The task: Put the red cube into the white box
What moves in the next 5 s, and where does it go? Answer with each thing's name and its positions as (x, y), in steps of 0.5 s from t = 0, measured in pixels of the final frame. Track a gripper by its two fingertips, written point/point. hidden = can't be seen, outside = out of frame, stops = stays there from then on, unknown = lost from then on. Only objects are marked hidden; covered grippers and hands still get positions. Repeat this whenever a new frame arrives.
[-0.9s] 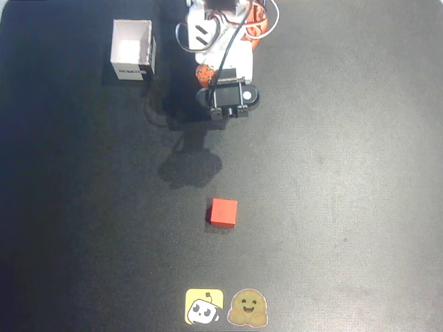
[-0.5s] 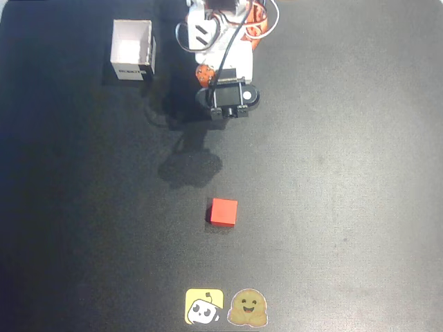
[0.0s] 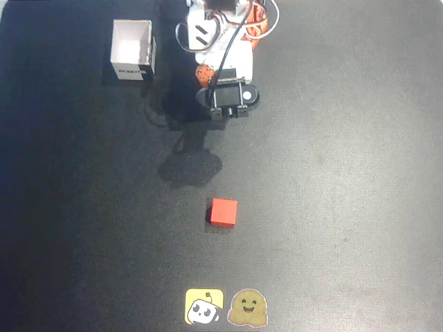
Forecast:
red cube: (224, 212) (224, 212) (224, 212) (224, 212) hidden hidden hidden (196, 194) (147, 103) (128, 32) (129, 47)
gripper: (220, 122)/(220, 121) (220, 121)/(220, 121) (219, 133)/(219, 133) (222, 191)/(222, 190) (231, 218)/(233, 192) (233, 229)/(236, 204) (233, 236)/(235, 223) (210, 224)/(215, 211) (122, 108)/(136, 102) (106, 36)/(121, 35) (106, 33)/(136, 31)

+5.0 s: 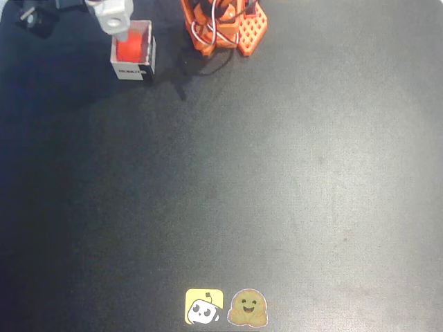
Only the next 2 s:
gripper: (106, 33)/(136, 31) (96, 58)/(96, 58) (181, 120)/(181, 120) (213, 140)/(213, 140) (217, 122)/(217, 122)

